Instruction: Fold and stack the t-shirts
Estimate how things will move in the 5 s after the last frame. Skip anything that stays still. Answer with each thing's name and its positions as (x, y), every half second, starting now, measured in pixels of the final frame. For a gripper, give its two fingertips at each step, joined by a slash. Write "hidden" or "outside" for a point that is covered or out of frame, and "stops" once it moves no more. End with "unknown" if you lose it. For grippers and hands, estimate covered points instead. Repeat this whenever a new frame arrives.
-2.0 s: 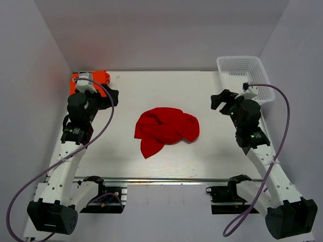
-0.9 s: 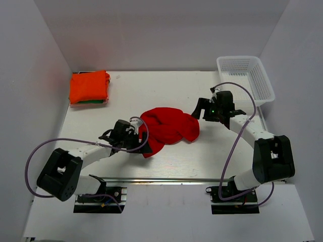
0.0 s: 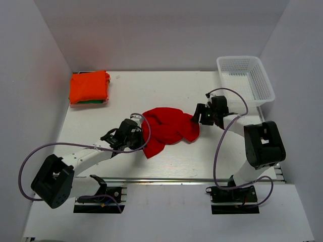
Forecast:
red t-shirt: (166, 128) (166, 128) (165, 128) (165, 127) (169, 123) (162, 116) (166, 94) (172, 87) (180, 86) (175, 73) (166, 49)
robot's left gripper: (146, 145)/(146, 145) (146, 143)/(146, 143) (143, 150)/(156, 153) (148, 149)/(151, 149) (149, 142)/(149, 142) (126, 96)/(126, 96) (98, 79)/(98, 79) (89, 64)/(89, 64) (106, 59)/(106, 59) (112, 41)/(112, 41) (102, 25)/(102, 25)
robot's right gripper: (191, 120)/(200, 121) (193, 121)/(193, 121) (193, 119)/(193, 119) (193, 119)/(193, 119) (195, 111)/(195, 111) (223, 77)/(223, 77) (252, 54)/(252, 54) (265, 38)/(265, 38) (249, 39)/(249, 39) (236, 30)/(236, 30) (230, 9)/(230, 9)

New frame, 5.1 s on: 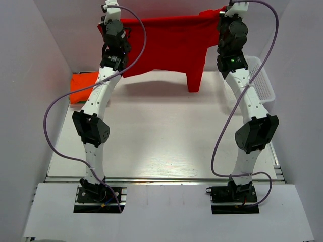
red t-shirt: (165, 44) (169, 80) (169, 93) (168, 106) (169, 116) stops
robot's left gripper: (102, 25)/(102, 25) (114, 71)/(114, 71) (116, 96)/(116, 96) (121, 128)/(121, 128) (116, 150)/(131, 145) (117, 130)/(132, 125) (122, 98)/(136, 94) (121, 90)/(134, 85) (126, 90)/(135, 87) (131, 89)/(131, 89) (129, 88)/(129, 88)
robot's right gripper: (230, 9)/(230, 9) (223, 70)/(223, 70) (223, 92)/(223, 92) (225, 119)/(225, 119) (217, 145)/(230, 150) (204, 128)/(219, 131) (193, 97)/(207, 98) (186, 87)/(198, 88) (192, 87)/(199, 87) (198, 86)/(198, 86) (199, 83)/(201, 83)

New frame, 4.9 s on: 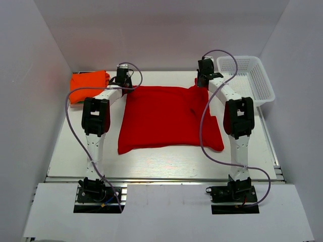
red t-shirt: (169, 117) (169, 117) (169, 117) (165, 106) (164, 79) (161, 86) (166, 107) (172, 124) (169, 127) (170, 126) (173, 123)
robot's left gripper: (129, 90)/(129, 90) (130, 88)/(130, 88) (130, 88)/(130, 88) (119, 74)/(119, 74) (87, 56)/(87, 56) (55, 54)/(55, 54) (30, 65)/(30, 65) (34, 77)/(34, 77) (81, 71)/(81, 71) (106, 86)/(106, 86) (114, 76)/(114, 76)
robot's right gripper: (202, 84)/(202, 84) (190, 83)/(203, 83) (198, 90)/(198, 90) (217, 68)/(217, 68) (239, 55)/(239, 55) (261, 50)/(261, 50) (303, 61)/(303, 61) (318, 74)/(318, 74) (252, 66)/(252, 66) (222, 77)/(222, 77) (213, 68)/(213, 68)

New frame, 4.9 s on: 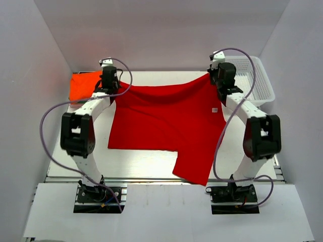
robot's left gripper: (112, 83)/(112, 83) (118, 77)/(118, 77) (116, 96)/(117, 96) (107, 93)/(121, 88) (112, 112)/(126, 107) (117, 123)/(131, 119) (117, 124)/(130, 120) (116, 126)/(129, 121) (115, 125)/(128, 121) (114, 127)/(128, 122) (112, 127)/(126, 121)
robot's right gripper: (214, 73)/(214, 73) (211, 68)/(211, 68) (210, 89)/(210, 89) (201, 109)/(206, 108) (198, 85)/(212, 87) (201, 82)/(214, 86) (203, 89)/(214, 92) (208, 84)/(208, 84) (207, 62)/(207, 62) (198, 58)/(211, 56) (192, 61)/(207, 60)

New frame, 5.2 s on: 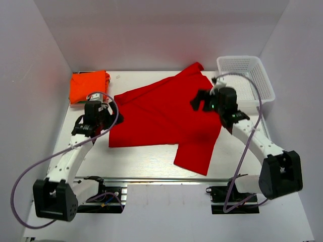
red t-shirt: (174, 118) (174, 118) (174, 118) (174, 118) (171, 120) (171, 120) (171, 120) (170, 120) (167, 117) stops
robot's left gripper: (108, 123)/(122, 117) (105, 138)/(119, 130) (107, 144)/(117, 138) (112, 143)/(112, 143) (110, 152)/(113, 150) (103, 125)/(117, 117) (114, 108)/(122, 106) (117, 100)/(117, 100) (114, 86)/(114, 86) (107, 84)/(119, 79) (118, 75)/(130, 71)
robot's right gripper: (191, 102)/(204, 101) (194, 139)/(207, 140) (198, 165)/(212, 169) (197, 167)/(211, 172) (199, 164)/(213, 169) (190, 144)/(204, 145) (181, 140)/(194, 140) (178, 139)/(191, 140) (176, 137)/(189, 137) (175, 136)/(187, 136) (179, 135)/(192, 134)

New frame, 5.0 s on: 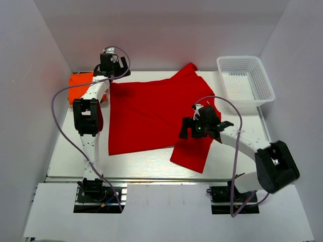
red t-shirt: (166, 116) (166, 116) (166, 116) (165, 117) (165, 117) (166, 119) (165, 119) (164, 115) (163, 108) stops
robot's left gripper: (117, 75)/(130, 72) (113, 125)/(127, 119) (104, 153)/(116, 144) (114, 150)/(114, 150) (113, 154)/(113, 154) (111, 154)/(111, 154) (112, 152)/(112, 152) (116, 136)/(116, 136) (109, 126)/(109, 126) (107, 124)/(107, 124) (101, 124)/(112, 112)
robot's right gripper: (179, 136)/(192, 135) (188, 149)/(201, 149) (193, 156)/(206, 158) (196, 160)/(209, 163) (195, 163)/(196, 163) (206, 160)/(206, 160) (207, 157)/(207, 157) (200, 132)/(200, 132) (206, 108)/(206, 108) (206, 99)/(206, 99) (194, 86)/(200, 88)

